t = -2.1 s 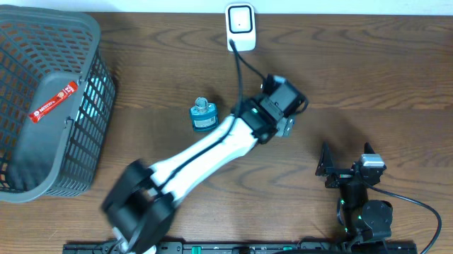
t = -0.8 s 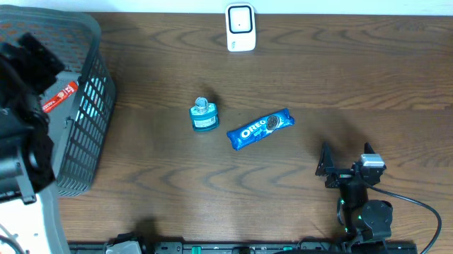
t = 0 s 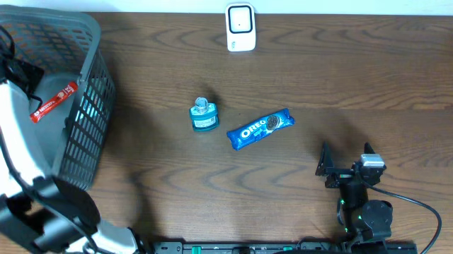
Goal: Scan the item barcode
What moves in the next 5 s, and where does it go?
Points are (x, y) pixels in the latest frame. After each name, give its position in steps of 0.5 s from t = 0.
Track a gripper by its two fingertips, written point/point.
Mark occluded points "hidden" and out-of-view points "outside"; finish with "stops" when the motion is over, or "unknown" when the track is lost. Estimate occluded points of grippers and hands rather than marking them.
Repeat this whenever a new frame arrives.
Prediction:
pale mint packet: hidden hidden hidden hidden hidden (73, 69) (92, 32) (258, 73) (298, 131) (304, 147) (304, 147)
robot's left gripper: (9, 118)/(26, 83) (51, 119)/(65, 89) (63, 106)/(89, 87) (78, 103)/(107, 91) (89, 107)/(95, 104) (53, 96)/(59, 92) (101, 45)/(109, 42) (253, 82)/(260, 84) (291, 136)/(296, 139) (279, 137)/(306, 152) (248, 87)/(282, 99)

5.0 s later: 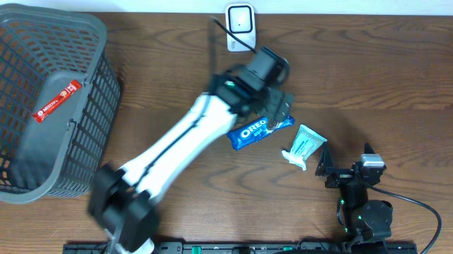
red coffee stick sachet: (57, 101) (57, 101) (57, 101) (57, 101) (57, 101) (57, 102) (55, 102) (45, 87) (82, 86) (172, 127) (205, 144)
robot's left gripper: (252, 92)/(285, 104) (98, 43)/(142, 33) (41, 103)/(55, 67) (49, 117)/(50, 84) (52, 119)/(52, 89) (53, 119)/(53, 97) (54, 114)/(55, 112) (18, 89)/(18, 87) (89, 88)/(91, 87) (164, 127)/(165, 127) (203, 145)/(204, 144)

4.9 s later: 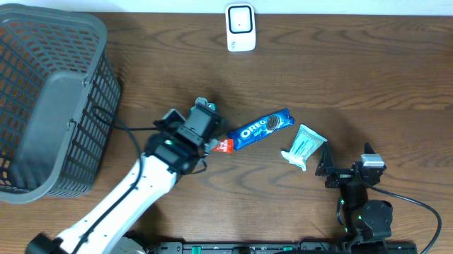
red coffee stick sachet: (204, 143) (212, 150) (220, 156) (226, 161) stops
robot's left gripper: (199, 143)/(200, 143) (217, 156)/(218, 155) (207, 167)/(232, 147) (181, 145)/(213, 127) (74, 60)/(115, 36) (64, 48)/(118, 42) (38, 96)/(106, 99) (39, 127)/(107, 133) (21, 182)/(91, 186) (7, 189)/(79, 194) (45, 110)/(105, 112)

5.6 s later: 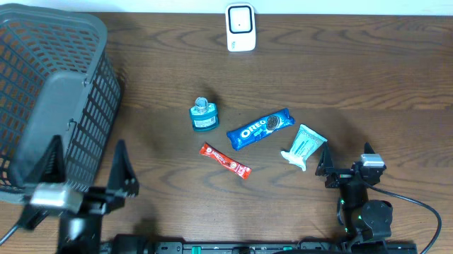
robot's left gripper: (61, 135)/(119, 139) (106, 127)/(146, 126) (118, 137)/(153, 133) (122, 145)/(156, 140) (130, 179)/(162, 172) (127, 173)/(160, 167) (126, 173)/(159, 166) (104, 158)/(142, 150) stops
robot's right gripper: (326, 143)/(365, 144) (326, 143)/(365, 144) (326, 143)/(365, 144) (326, 143)/(364, 143) (312, 146)/(348, 139) (291, 135)/(325, 127) (230, 134)/(263, 113) (224, 143)/(248, 114) (220, 136)/(233, 101) (214, 137)/(215, 99) (209, 135)/(205, 98)

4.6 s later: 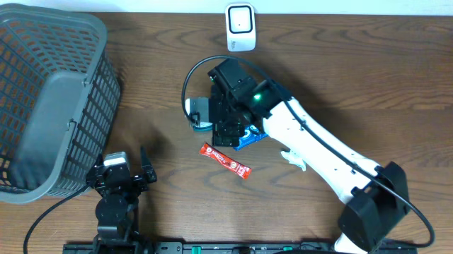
teal mouthwash bottle: (204, 116) (204, 116) (204, 116) (202, 116) (200, 110) (200, 102) (205, 90) (239, 86) (253, 86) (252, 61) hidden
robot's right gripper: (214, 139)/(214, 103) (207, 132)/(202, 95) (200, 128)/(195, 93) (199, 120)/(197, 103) (199, 115)/(199, 105) (196, 108)/(198, 97) (203, 96)/(208, 84) (248, 78)/(256, 72) (260, 89)/(267, 85) (253, 60)/(262, 52) (249, 19)/(258, 12)

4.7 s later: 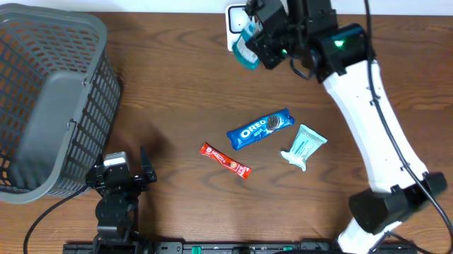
teal mouthwash bottle: (250, 44) hidden hidden (248, 6) (242, 10) (258, 13) hidden hidden hidden hidden hidden
robot's right gripper: (250, 40)/(260, 32) (250, 7)/outside outside (237, 4)/outside (234, 15)/(237, 8) (238, 19)/(240, 12) (336, 9)/(341, 3) (419, 66)/(427, 62) outside (450, 110)/outside (350, 49)/(384, 52)

